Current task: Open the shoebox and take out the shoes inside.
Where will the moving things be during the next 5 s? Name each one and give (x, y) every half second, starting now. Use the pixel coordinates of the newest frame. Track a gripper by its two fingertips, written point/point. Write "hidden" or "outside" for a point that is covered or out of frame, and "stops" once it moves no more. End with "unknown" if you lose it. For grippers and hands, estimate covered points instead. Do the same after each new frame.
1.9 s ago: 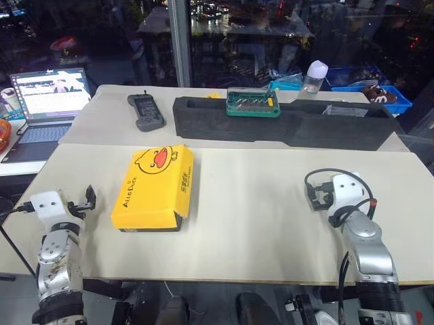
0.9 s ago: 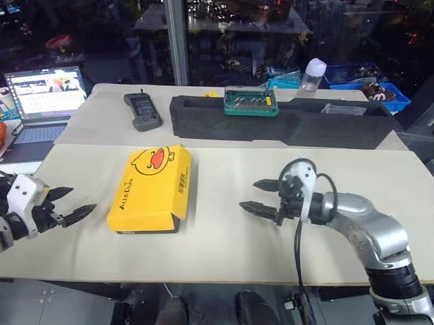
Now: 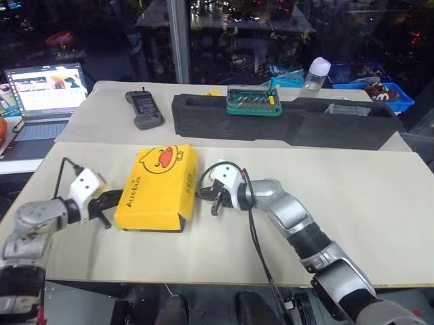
yellow and black shoebox: (157, 189) (217, 185) (233, 188) (232, 190) (210, 187) (189, 185) (193, 192) (193, 192) (192, 192) (188, 189) (179, 181)
green shoe with white sole: hidden hidden hidden hidden hidden (228, 194) (227, 194) (226, 194) (226, 194) (220, 192) (214, 179)
green shoe with white sole: hidden hidden hidden hidden hidden (214, 188) (213, 188) (212, 188) (211, 188) (206, 184) (197, 167)
left gripper: (125, 191)/(126, 194) (184, 191)/(186, 194) (198, 192)/(200, 195) (163, 194)/(165, 197) (168, 214)/(170, 217) (173, 234)/(175, 238) (175, 231)/(178, 235) (177, 223)/(180, 227) (179, 216)/(181, 220) (181, 216)/(183, 220) (182, 217)/(185, 221)
right gripper: (196, 194)/(198, 192) (243, 186)/(244, 182) (261, 190)/(262, 187) (263, 196)/(264, 192) (238, 142)/(240, 138) (213, 87)/(216, 83) (219, 135)/(218, 127) (222, 173)/(216, 158) (224, 202)/(215, 184) (220, 194)/(217, 190) (218, 178)/(216, 174)

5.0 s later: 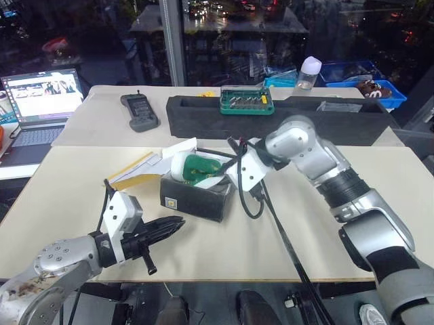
yellow and black shoebox: (179, 181) (194, 176) (193, 175) (190, 171) (190, 170) (187, 180) (187, 183) stops
green shoe with white sole: (214, 179) (224, 175) (217, 175) (222, 162) (224, 156) (222, 165) (261, 166) (310, 163) (327, 165) (326, 171) (325, 174)
green shoe with white sole: (197, 167) (212, 165) (207, 166) (207, 153) (207, 149) (206, 169) (206, 179) (207, 184) stops
right gripper: (218, 178)/(216, 174) (231, 175)/(229, 171) (227, 177)/(226, 174) (228, 167)/(227, 164) (232, 163)/(230, 159) (238, 171)/(236, 167) (270, 172)/(268, 167) (310, 170)/(308, 165) (303, 171)/(300, 161) (252, 173)/(244, 152) (213, 189)/(200, 167)

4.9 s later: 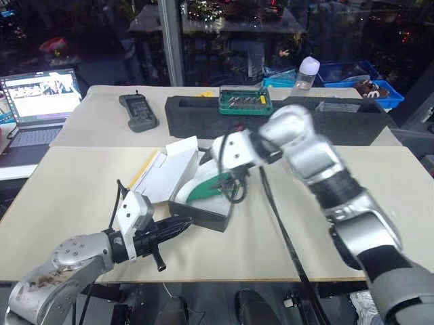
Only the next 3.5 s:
green shoe with white sole: (205, 186) (206, 186) (203, 181) (212, 154) (282, 175) (304, 184) (311, 186) (317, 188)
right gripper: (213, 188)/(200, 164) (213, 193)/(202, 178) (211, 184)/(205, 178) (219, 153)/(216, 148) (277, 170)/(280, 160) (299, 175)/(301, 164) (308, 173)/(308, 162) (315, 174)/(313, 160)

